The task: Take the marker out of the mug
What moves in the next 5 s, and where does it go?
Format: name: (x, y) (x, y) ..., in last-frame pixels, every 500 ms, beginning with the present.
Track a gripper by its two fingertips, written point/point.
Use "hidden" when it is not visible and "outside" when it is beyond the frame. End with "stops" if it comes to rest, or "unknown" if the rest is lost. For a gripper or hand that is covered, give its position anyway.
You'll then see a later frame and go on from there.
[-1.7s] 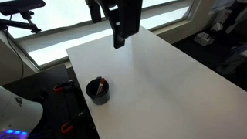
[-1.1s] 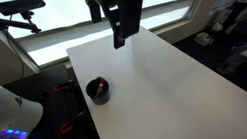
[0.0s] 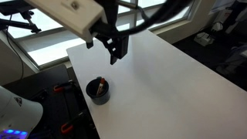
gripper: (114, 62)/(92, 48) (110, 72)/(90, 59) (115, 74)/(95, 64) (114, 79)/(96, 70) (110, 87)/(94, 79) (105, 89)/(97, 85) (102, 90)/(99, 89) (107, 88)/(95, 81) (111, 74)/(94, 67) (109, 75)/(93, 69) (108, 77)/(94, 71)

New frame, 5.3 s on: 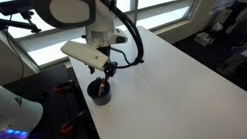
orange-capped marker: (101, 89) (101, 89) (102, 89) (102, 89) (102, 89) (102, 89) (102, 83) (109, 76) (120, 79) (129, 93) (131, 106)
gripper: (107, 79)/(94, 73) (104, 84)/(91, 78) (107, 86)/(95, 81) (110, 85)/(100, 81) (107, 85)/(103, 83) (106, 85)/(102, 84) (106, 79)/(102, 77) (114, 68)/(109, 67) (128, 67)/(123, 65) (140, 82)/(135, 80) (138, 101)/(134, 98)

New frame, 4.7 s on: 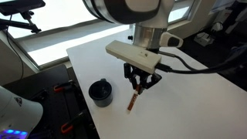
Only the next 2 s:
orange-capped marker: (134, 99) (130, 111) (125, 117) (122, 121) (123, 121)
gripper: (140, 92)/(136, 90) (137, 105)/(133, 102) (131, 112)/(127, 108) (129, 115)/(125, 112) (129, 116)/(125, 113)

